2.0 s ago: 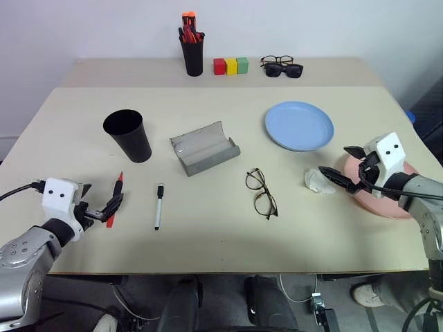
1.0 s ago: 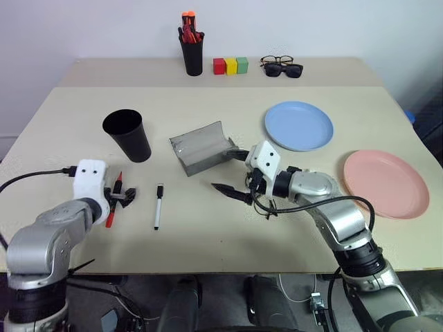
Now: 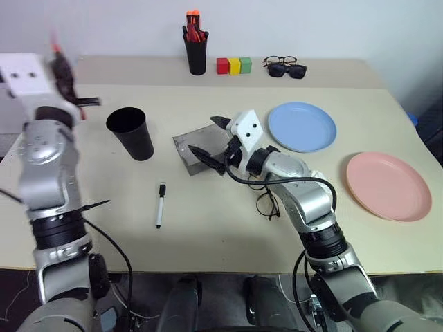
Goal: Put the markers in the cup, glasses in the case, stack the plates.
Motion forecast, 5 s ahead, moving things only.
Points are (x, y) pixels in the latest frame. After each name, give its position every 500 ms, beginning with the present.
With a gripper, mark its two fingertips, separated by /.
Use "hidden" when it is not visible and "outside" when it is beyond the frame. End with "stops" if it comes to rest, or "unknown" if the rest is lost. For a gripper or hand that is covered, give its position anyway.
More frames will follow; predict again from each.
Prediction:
red and black marker: (68, 77) (104, 98) (127, 128) (132, 134) (132, 134) (132, 134) hidden hidden (132, 137) stops
white marker with black cap: (159, 207) (159, 207) (159, 207) (141, 175) (111, 122) (98, 90) hidden hidden (133, 138) stops
gray glasses case: (204, 149) (204, 149) (204, 149) (204, 149) (204, 149) (204, 149) (204, 149) (203, 150) (201, 154) (204, 175) (205, 179)
left gripper: (54, 58)/(61, 55) (96, 96)/(112, 101) (123, 148)/(149, 161) (119, 144)/(142, 155) (100, 101)/(113, 104) (99, 75)/(109, 77) (132, 81)/(158, 95) (182, 127)/(202, 147) (199, 169)/(206, 177) (195, 185)/(194, 209) (184, 172)/(188, 204)
right gripper: (210, 118)/(188, 145) (215, 123)/(195, 151) (222, 131)/(205, 159) (221, 138)/(207, 168) (214, 135)/(198, 166) (206, 128)/(187, 159) (219, 134)/(201, 163) (235, 139)/(217, 167) (250, 145)/(231, 173) (265, 169)/(247, 190) (266, 180)/(255, 189)

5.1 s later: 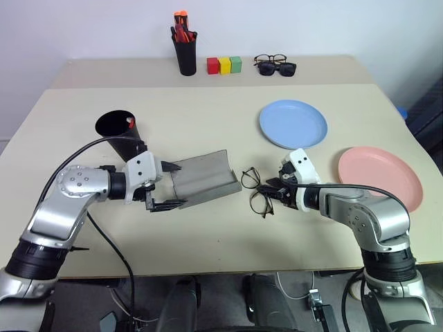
gray glasses case: (205, 179) (205, 179) (205, 179) (205, 179) (205, 181) (205, 189) (208, 196) stops
thin-framed round eyeglasses: (261, 193) (232, 183) (196, 175) (205, 185) (206, 189) (203, 193) hidden hidden hidden hidden hidden
blue plate: (298, 126) (298, 126) (298, 126) (298, 126) (298, 126) (298, 126) (299, 125) (304, 122) (353, 145) (388, 175) (390, 183)
crumpled white tissue: hidden hidden hidden hidden hidden hidden (318, 181) (318, 181) (318, 181) (318, 181) (331, 172)
left gripper: (182, 168)/(188, 201) (159, 176)/(174, 204) (134, 184)/(158, 205) (159, 162)/(173, 172) (186, 139)/(198, 144) (194, 159)/(204, 166) (194, 180)/(204, 191) (186, 168)/(197, 179) (201, 164)/(210, 175) (206, 165)/(215, 177) (202, 166)/(210, 178)
right gripper: (265, 181)/(256, 187) (232, 174)/(229, 178) (193, 166)/(192, 169) (203, 150)/(202, 176) (244, 155)/(235, 185) (270, 151)/(254, 177) (287, 140)/(270, 158) (295, 136)/(286, 145) (338, 160)/(332, 167) (343, 175)/(329, 184) (336, 169)/(324, 176)

